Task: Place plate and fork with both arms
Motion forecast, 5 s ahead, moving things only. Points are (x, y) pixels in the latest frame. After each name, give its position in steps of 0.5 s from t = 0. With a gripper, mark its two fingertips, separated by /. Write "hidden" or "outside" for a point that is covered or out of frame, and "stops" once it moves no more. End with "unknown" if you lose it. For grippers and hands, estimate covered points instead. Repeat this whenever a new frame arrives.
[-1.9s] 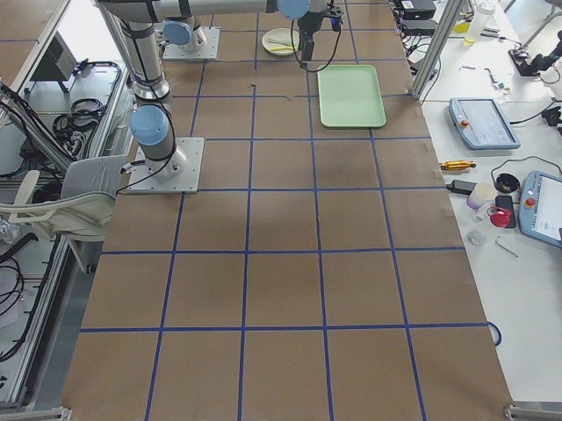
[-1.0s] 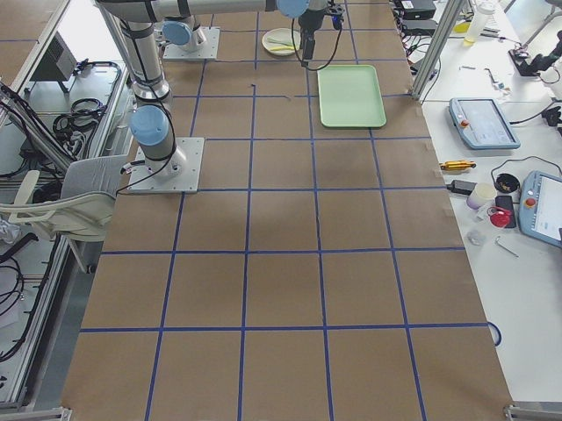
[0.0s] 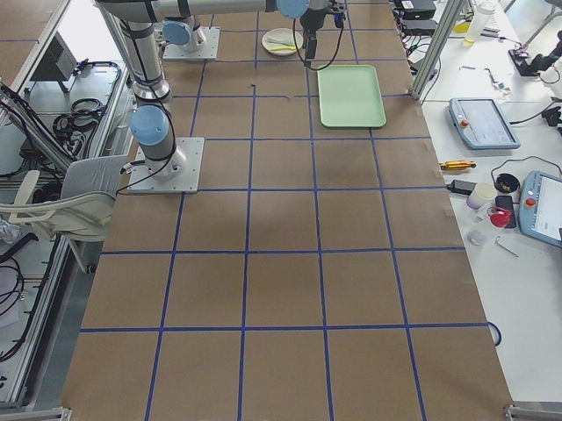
robot's left gripper: outside/(304, 6) outside/(305, 5) outside/(304, 3) outside/(303, 6) outside/(304, 5) outside outside/(296, 5) (290, 13)/(290, 20) (287, 21)/(287, 27) (286, 25)/(285, 30) (284, 29)/(284, 30)

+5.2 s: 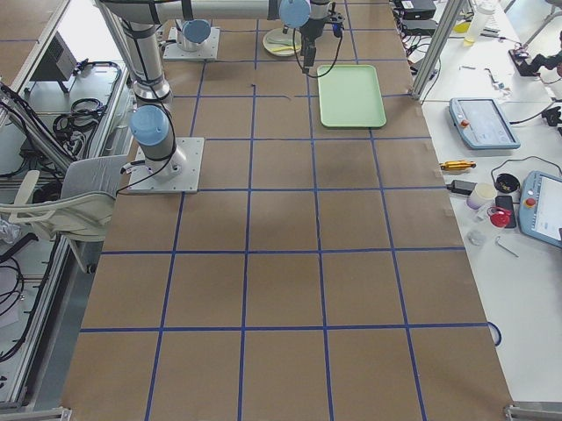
white round plate: (283, 41) (288, 34) (302, 31) (324, 40) (340, 56) (344, 69) (348, 82) (350, 88) stops
yellow plastic fork: (284, 47) (290, 40) (304, 37) (326, 47) (342, 63) (346, 76) (350, 89) (352, 95) stops
pale green spoon: (280, 41) (286, 34) (299, 31) (320, 40) (336, 57) (340, 70) (344, 82) (345, 88) stops
robot's left gripper: (284, 27)/(284, 28) (289, 18)/(289, 18) (297, 15)/(297, 15) (322, 25)/(322, 25) (340, 48)/(340, 48) (345, 66)/(345, 67) (345, 73)/(345, 73) (345, 74)/(345, 74) (348, 72)/(348, 74) (345, 45)/(348, 53) (322, 6)/(323, 18)
robot's right gripper: (303, 56)/(304, 72) (303, 56)/(305, 72) (303, 56)/(304, 72) (303, 56)/(305, 73) (303, 56)/(304, 73) (301, 58)/(302, 75) (301, 58)/(302, 75) (301, 58)/(302, 75) (301, 58)/(302, 75) (311, 59)/(312, 75) (319, 61)/(321, 78)

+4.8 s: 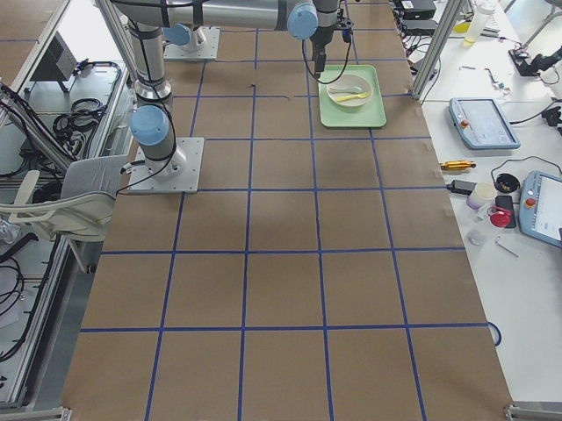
robot's left gripper: (329, 18)/(331, 30) outside/(313, 3) outside/(303, 6) outside/(302, 9) outside/(303, 11) (303, 7)/(305, 18) stops
robot's right gripper: (315, 60)/(316, 77) (329, 63)/(331, 80) (333, 69)/(337, 86) (340, 81)/(345, 94) (350, 85)/(354, 95) (351, 83)/(354, 92) (348, 89)/(351, 98) (346, 91)/(349, 100) (344, 91)/(347, 100) (345, 93)/(348, 101) (345, 97)/(347, 100)

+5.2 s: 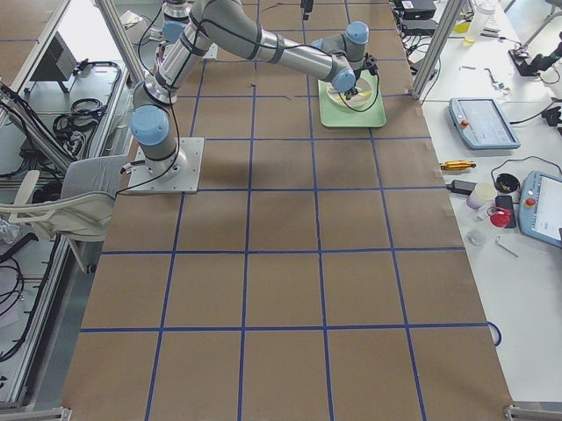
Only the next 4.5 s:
yellow plastic fork: (353, 95) (359, 97) (364, 100) (361, 106) (357, 112) stops
robot's left gripper: (303, 6)/(306, 18) (304, 6)/(306, 17) (305, 8)/(307, 20) (303, 12)/(306, 24) (305, 15)/(307, 27) (304, 12)/(306, 24) (301, 1)/(303, 13) outside/(302, 10) outside/(310, 6) outside/(309, 6)
robot's right gripper: (346, 95)/(347, 98) (351, 85)/(352, 88) (357, 101)/(358, 105) (353, 110)/(353, 114) (350, 110)/(351, 115) (345, 95)/(348, 110) (327, 65)/(330, 82) (306, 50)/(310, 66) (304, 48)/(306, 65) (309, 49)/(313, 66)

